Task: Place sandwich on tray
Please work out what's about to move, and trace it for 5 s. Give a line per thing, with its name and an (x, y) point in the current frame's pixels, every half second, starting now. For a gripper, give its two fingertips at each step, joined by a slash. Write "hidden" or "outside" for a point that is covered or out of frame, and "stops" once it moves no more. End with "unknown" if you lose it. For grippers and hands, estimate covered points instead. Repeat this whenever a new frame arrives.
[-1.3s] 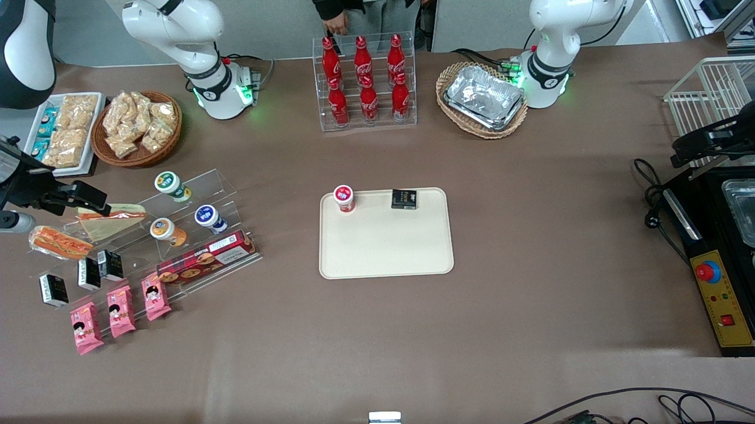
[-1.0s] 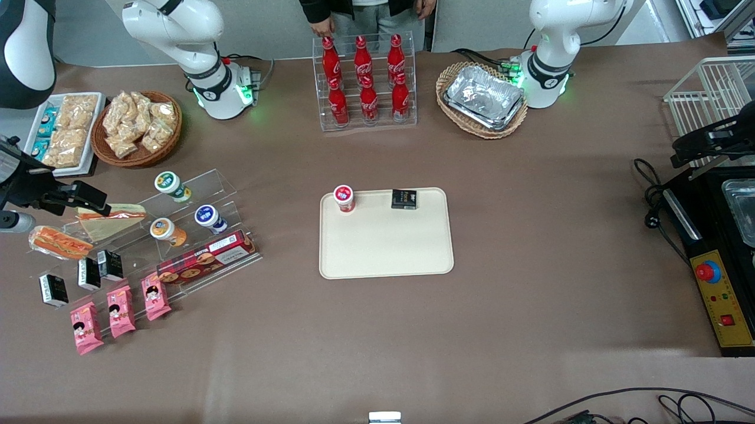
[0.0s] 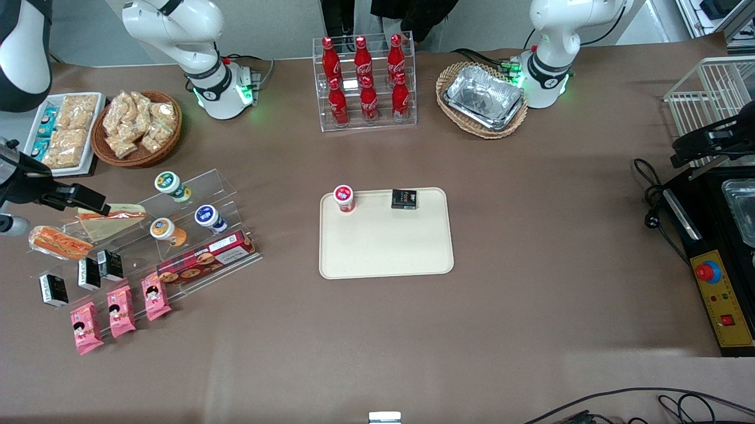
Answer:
gripper: (69, 207)/(108, 211) (56, 202)/(92, 215) (26, 196)/(56, 216) (14, 189)/(32, 219) (10, 199)/(16, 234) (9, 210)/(5, 246) (30, 223)/(13, 259) (43, 225)/(24, 260) (55, 228)/(35, 261) (56, 234)/(43, 256) (55, 241)/(48, 254)

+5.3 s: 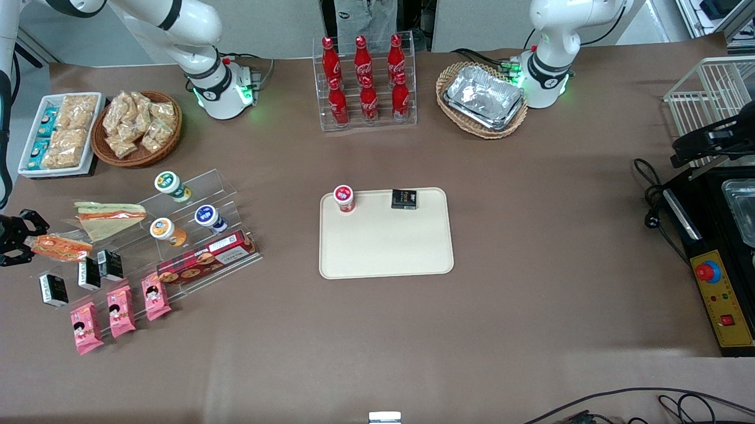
wrapped sandwich with orange filling: (60, 246) (68, 241) (75, 236) (111, 232) (194, 230) (278, 228) (341, 234) (369, 242) (379, 247) (381, 251) (380, 253)
gripper: (54, 244)/(50, 252) (37, 243)/(33, 251) (45, 237)/(42, 245) (102, 230)/(99, 239) (195, 218)/(192, 226) (273, 220)/(270, 228) (337, 231)/(335, 238) (370, 242)/(368, 248) (381, 244)/(380, 250) (383, 248)/(382, 254) (382, 251)/(382, 258)

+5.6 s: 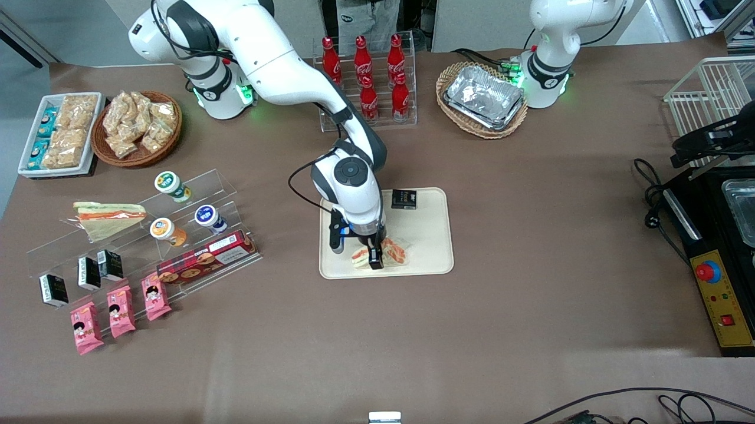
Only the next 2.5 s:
gripper: (380, 248)/(381, 267) (380, 246)/(379, 275) (335, 242)/(325, 278) (257, 219)/(269, 255) (166, 186)/(193, 211) (100, 189)/(141, 196)

